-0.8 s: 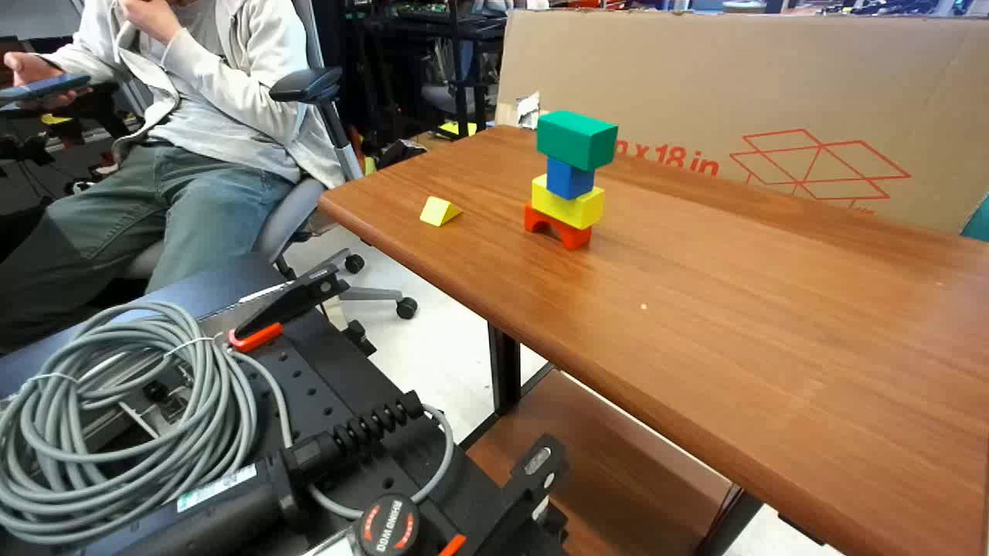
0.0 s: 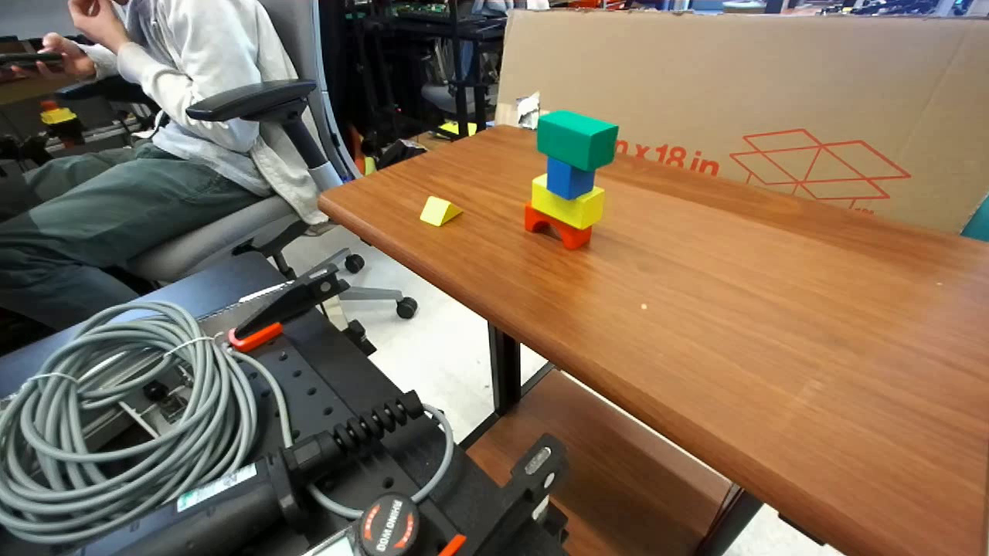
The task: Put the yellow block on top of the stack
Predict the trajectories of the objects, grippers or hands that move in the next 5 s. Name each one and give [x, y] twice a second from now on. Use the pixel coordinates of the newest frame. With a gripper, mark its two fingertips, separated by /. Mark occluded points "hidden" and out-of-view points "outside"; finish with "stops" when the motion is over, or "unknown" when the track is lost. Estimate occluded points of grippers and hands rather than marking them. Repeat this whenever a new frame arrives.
yellow triangular block: [440, 212] [440, 212] [440, 212] [440, 212] [440, 212] [440, 212] [440, 212] [441, 191] [442, 157] [463, 61] [510, 10]
black robot gripper: outside outside [328, 36]/[387, 59] [358, 97]/[415, 117] [385, 148]/[440, 163] [399, 169]/[452, 184] [411, 188]/[460, 203] [422, 179]/[462, 192] [432, 153]/[460, 163] [461, 64]/[485, 70] [513, 14]/[538, 18]

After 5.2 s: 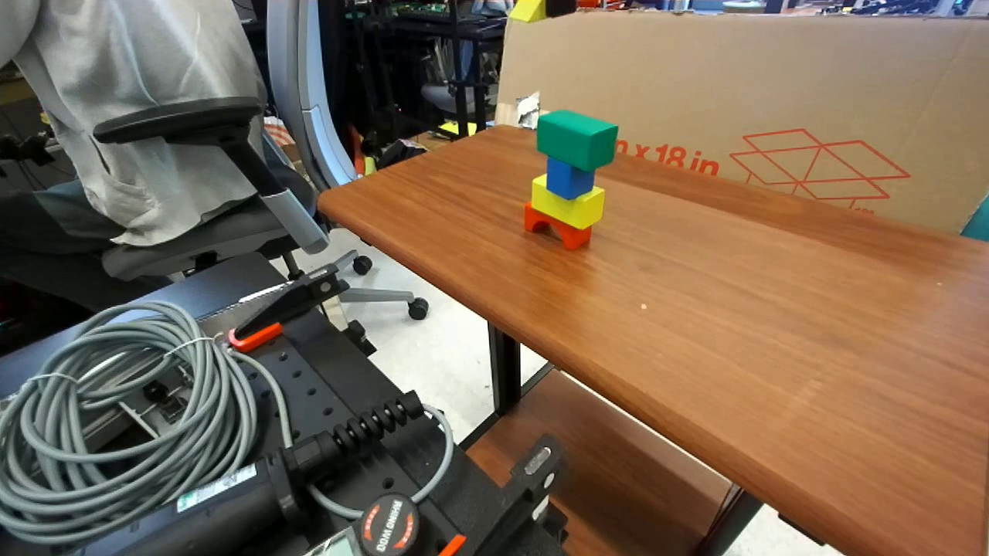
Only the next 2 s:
yellow triangular block: [532, 6] [547, 55] [561, 90] [571, 102] [578, 110]
black robot gripper: [536, 11]/[561, 14] [550, 60]/[575, 66] [559, 90]/[591, 100] [562, 92]/[607, 107] [564, 93]/[617, 111]

